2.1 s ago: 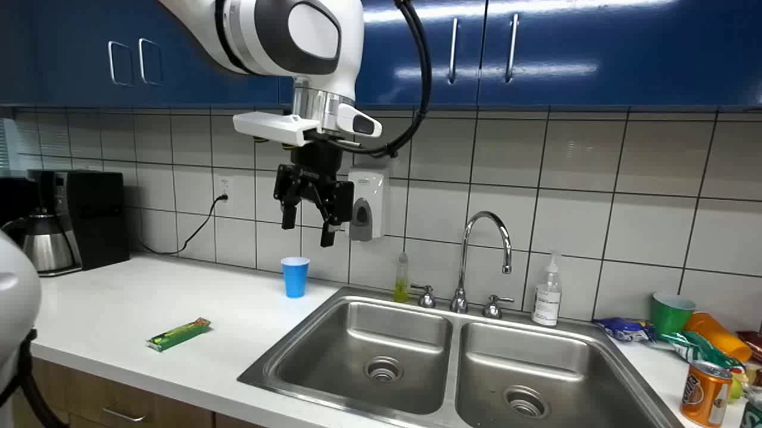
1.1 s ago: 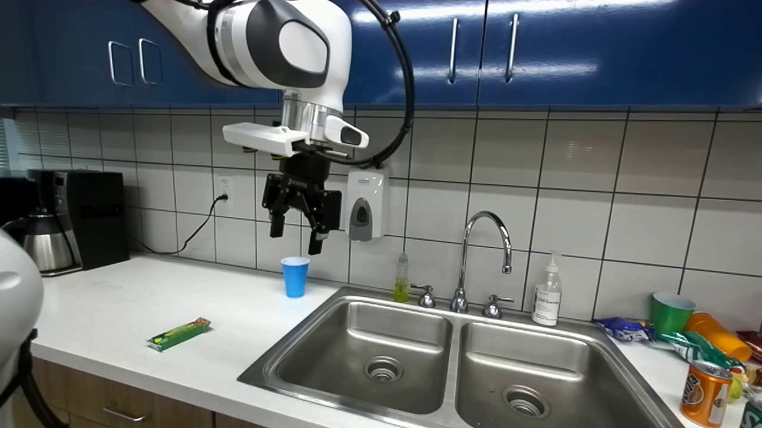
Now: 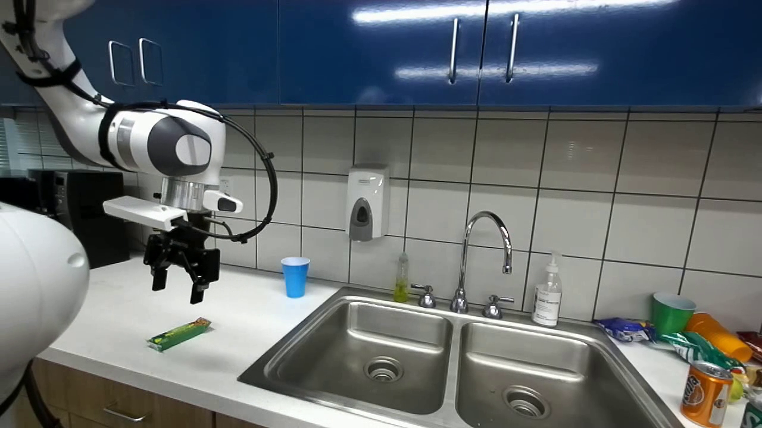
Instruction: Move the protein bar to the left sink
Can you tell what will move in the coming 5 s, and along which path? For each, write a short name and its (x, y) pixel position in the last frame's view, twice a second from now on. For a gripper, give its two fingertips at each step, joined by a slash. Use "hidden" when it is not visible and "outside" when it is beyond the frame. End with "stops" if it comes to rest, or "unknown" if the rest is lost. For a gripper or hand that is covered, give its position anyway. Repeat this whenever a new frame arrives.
gripper: (198, 301)/(161, 290) (173, 316)/(136, 306) (157, 322)/(121, 313) (164, 325)/(129, 315) (174, 330)/(141, 321) (184, 333)/(152, 325) (189, 334)/(159, 326) (196, 334)/(166, 325) (198, 335)/(168, 327) (193, 338)/(174, 333) (193, 338)/(179, 334)

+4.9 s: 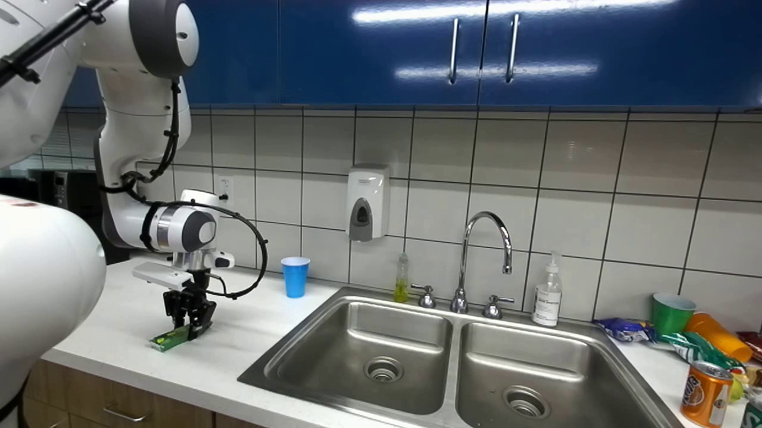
green protein bar: (181, 334) (181, 322) (182, 303) (212, 291) (247, 286) (276, 290) (303, 301) (320, 317) (331, 336) (340, 353) (345, 367)
gripper: (193, 338)/(179, 334) (193, 327)/(179, 323) (194, 306)/(180, 303) (223, 295)/(210, 291) (258, 290)/(245, 285) (286, 295)/(274, 289) (316, 306)/(304, 300) (331, 322)/(319, 316) (340, 343)/(329, 336) (348, 359)/(337, 352) (354, 373)/(343, 366)

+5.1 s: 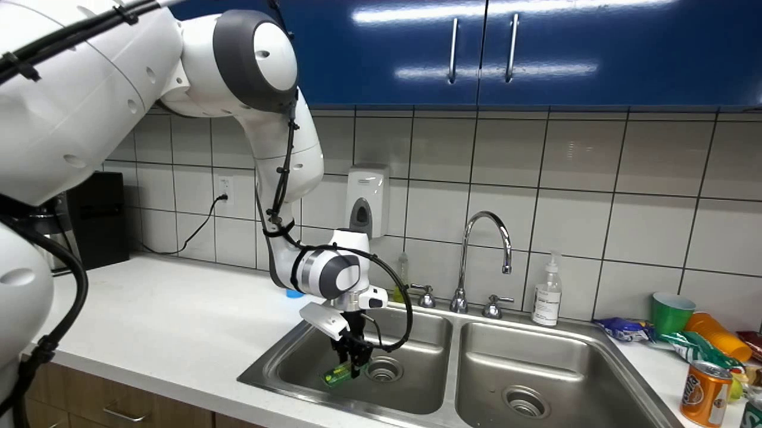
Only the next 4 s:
green protein bar: (346, 371) (351, 380) (353, 386) stops
gripper: (356, 376)/(344, 369) (359, 387)/(348, 380) (360, 395)/(348, 388) (365, 397)/(345, 386) (370, 380)/(345, 366) (369, 358)/(345, 345) (358, 341)/(332, 329) (333, 329)/(306, 318) (305, 318)/(275, 308)

